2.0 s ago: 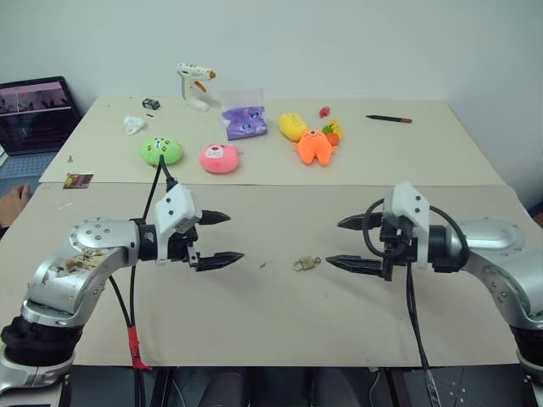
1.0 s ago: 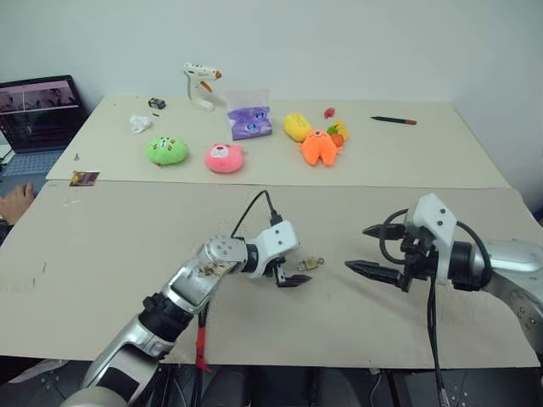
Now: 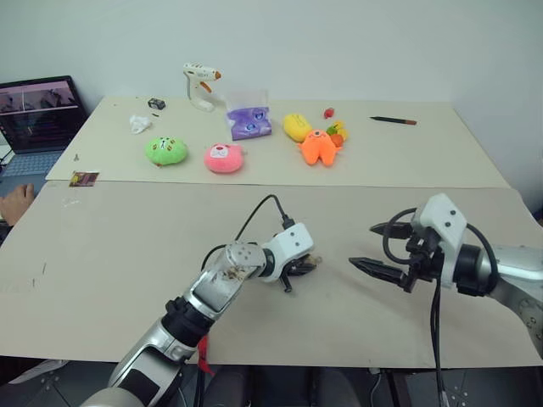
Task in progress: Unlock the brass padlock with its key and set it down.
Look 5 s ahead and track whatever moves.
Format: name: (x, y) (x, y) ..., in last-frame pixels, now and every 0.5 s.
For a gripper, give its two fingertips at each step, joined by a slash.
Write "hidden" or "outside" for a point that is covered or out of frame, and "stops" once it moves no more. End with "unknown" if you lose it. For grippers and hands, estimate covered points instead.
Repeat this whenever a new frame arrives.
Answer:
brass padlock: (308, 262) (288, 251) (282, 249) (279, 252) (280, 253) (283, 253) (284, 253) (288, 247) (286, 255) (288, 256) (291, 257)
small metal key: (318, 259) (303, 252) (295, 254) (294, 258) (295, 258) (297, 258) (298, 258) (302, 250) (300, 258) (302, 260) (305, 260)
left gripper: (312, 259)/(317, 266) (297, 247)/(298, 258) (291, 246)/(289, 257) (287, 250)/(285, 262) (289, 250)/(287, 263) (292, 250)/(289, 263) (293, 250)/(290, 263) (297, 244)/(295, 255) (294, 252)/(293, 262) (296, 254)/(295, 263) (300, 256)/(298, 264)
right gripper: (369, 229)/(348, 259) (338, 218)/(320, 255) (311, 231)/(299, 275) (303, 240)/(297, 271) (300, 245)/(295, 266) (297, 253)/(295, 261) (300, 251)/(298, 260) (303, 245)/(299, 267) (299, 241)/(293, 266) (295, 244)/(290, 271) (294, 246)/(289, 274)

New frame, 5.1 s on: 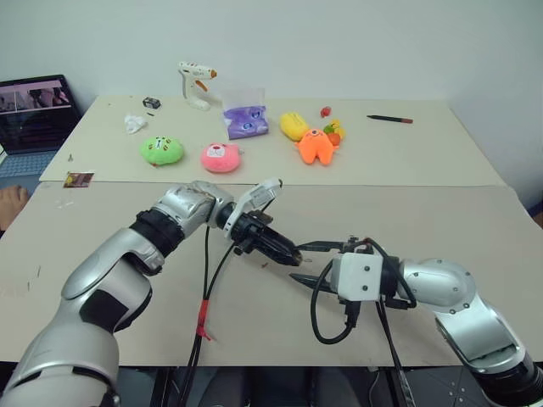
left gripper: (301, 256)/(299, 265) (300, 257)/(298, 266) (299, 257)/(297, 266) (299, 257)/(296, 265) (300, 257)/(297, 265) (300, 251)/(298, 260) (299, 248)/(297, 257) (296, 251)/(293, 260) (294, 253)/(291, 263) (297, 220)/(294, 231) (290, 213)/(289, 219)
right gripper: (294, 247)/(288, 274) (294, 251)/(290, 268) (294, 252)/(290, 265) (294, 251)/(291, 263) (295, 236)/(289, 263) (290, 234)/(282, 278) (292, 240)/(283, 280) (291, 247)/(285, 269) (290, 251)/(288, 262) (289, 251)/(287, 262) (290, 245)/(287, 256)

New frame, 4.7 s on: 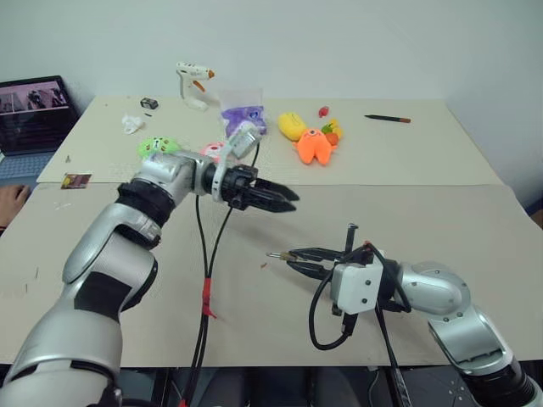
brass padlock: (283, 256) (287, 247) (286, 242) (286, 237) (290, 237) (294, 237) (296, 241) (290, 261) (292, 264) (295, 261) (296, 261)
small metal key: (300, 258) (302, 249) (302, 244) (303, 239) (305, 238) (307, 237) (306, 240) (300, 258) (303, 261) (307, 258) (308, 259)
left gripper: (300, 198)/(296, 209) (284, 223)/(284, 226) (287, 228)/(285, 233) (288, 232)/(286, 237) (285, 224)/(281, 235) (281, 217)/(276, 232) (268, 216)/(263, 241) (257, 215)/(256, 255) (255, 216)/(258, 257) (252, 225)/(255, 265) (249, 223)/(255, 262)
right gripper: (288, 251)/(286, 262) (291, 242)/(288, 252) (291, 236)/(288, 247) (292, 231)/(289, 242) (296, 231)/(294, 242) (300, 231)/(298, 241) (301, 235)/(300, 244) (295, 254)/(295, 263) (295, 255)/(295, 266) (322, 241)/(324, 265) (359, 232)/(356, 267)

